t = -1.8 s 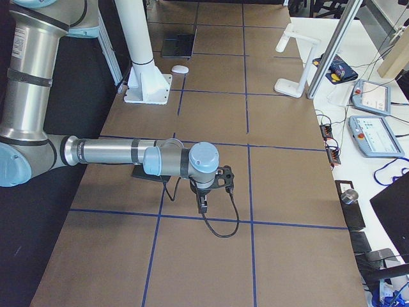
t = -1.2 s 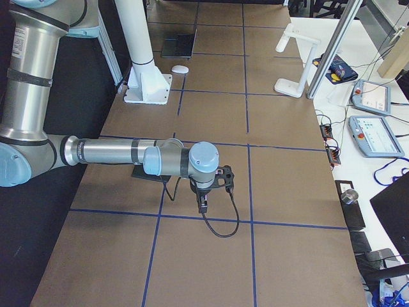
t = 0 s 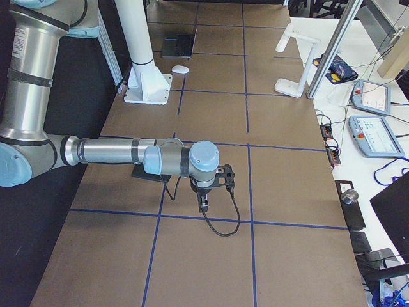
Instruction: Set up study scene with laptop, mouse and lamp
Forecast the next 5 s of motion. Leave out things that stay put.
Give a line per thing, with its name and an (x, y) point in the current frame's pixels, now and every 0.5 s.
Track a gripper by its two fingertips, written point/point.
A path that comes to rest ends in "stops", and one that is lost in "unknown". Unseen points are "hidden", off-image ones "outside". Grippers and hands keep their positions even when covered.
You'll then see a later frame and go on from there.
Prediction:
grey laptop: (181, 43) (181, 43) (181, 43) (180, 43) (178, 42) (187, 43) (202, 45) (215, 51) (227, 58) (240, 66) (246, 69)
robot's left gripper: outside/(227, 0) (228, 9)/(217, 10) (210, 18)/(198, 16) (200, 24)/(189, 20) (195, 25)/(193, 24) (199, 24)/(198, 24) (214, 22)/(213, 22) (232, 26)/(232, 26) (254, 38)/(253, 37) (264, 48)/(263, 48) (267, 50)/(263, 50)

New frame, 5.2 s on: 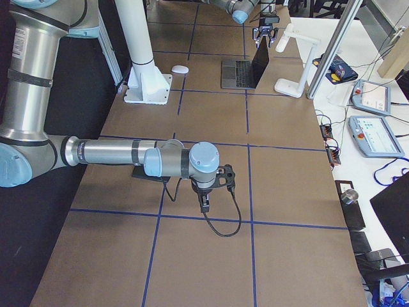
robot's left gripper: (270, 47)/(260, 48) (264, 35)/(251, 36) (253, 28)/(241, 30) (246, 13)/(239, 16) outside/(239, 0) outside stops
robot's right gripper: (201, 185)/(204, 207) (201, 185)/(204, 207) (204, 182)/(208, 204) (207, 177)/(212, 198) (207, 156)/(206, 175) (192, 153)/(190, 171) (181, 159)/(177, 176) (172, 167)/(168, 183) (165, 173)/(162, 189) (163, 173)/(160, 188) (163, 177)/(161, 185)

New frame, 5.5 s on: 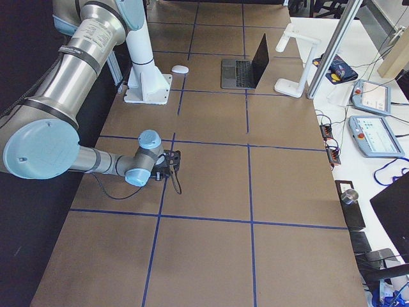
black mouse pad: (151, 168) (157, 159) (186, 130) (210, 112) (232, 100) (242, 99) stops
robot's left gripper: outside outside outside outside outside outside (239, 2)/(235, 7) (234, 15)/(230, 19) (220, 24)/(217, 29) (201, 42)/(199, 49) (185, 56)/(182, 63)
robot's right gripper: (164, 176)/(164, 176) (173, 161)/(173, 162) (197, 138)/(197, 138) (226, 112)/(226, 113) (248, 101)/(248, 101) (252, 97)/(251, 101) (254, 101)/(254, 113) (254, 119)/(258, 132) (238, 143)/(246, 158) (209, 177)/(218, 196) (197, 187)/(206, 208)

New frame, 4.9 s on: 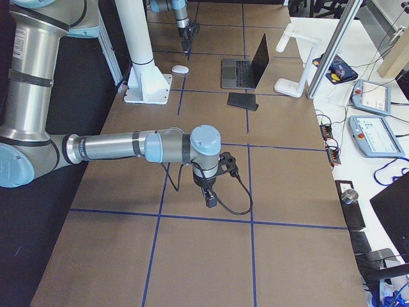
white computer mouse: (180, 69) (180, 69) (182, 69) (186, 69) (191, 69) (205, 76) (225, 87) (244, 98) stops
robot's left gripper: (187, 53)/(185, 60) (181, 63)/(178, 70) (180, 66)/(177, 73) (181, 68)/(179, 73) (194, 68)/(192, 73) (215, 78)/(214, 82) (238, 92)/(237, 97) (244, 96)/(243, 102) (244, 90)/(243, 98) (233, 76)/(232, 82) (226, 53)/(223, 60)

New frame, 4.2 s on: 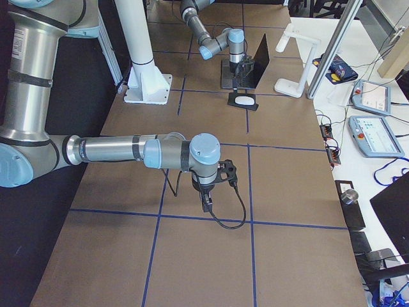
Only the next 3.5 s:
robot's left gripper: (241, 87)/(240, 94) (229, 67)/(227, 73) (226, 44)/(223, 51) (231, 15)/(228, 21) outside/(223, 2) outside outside outside

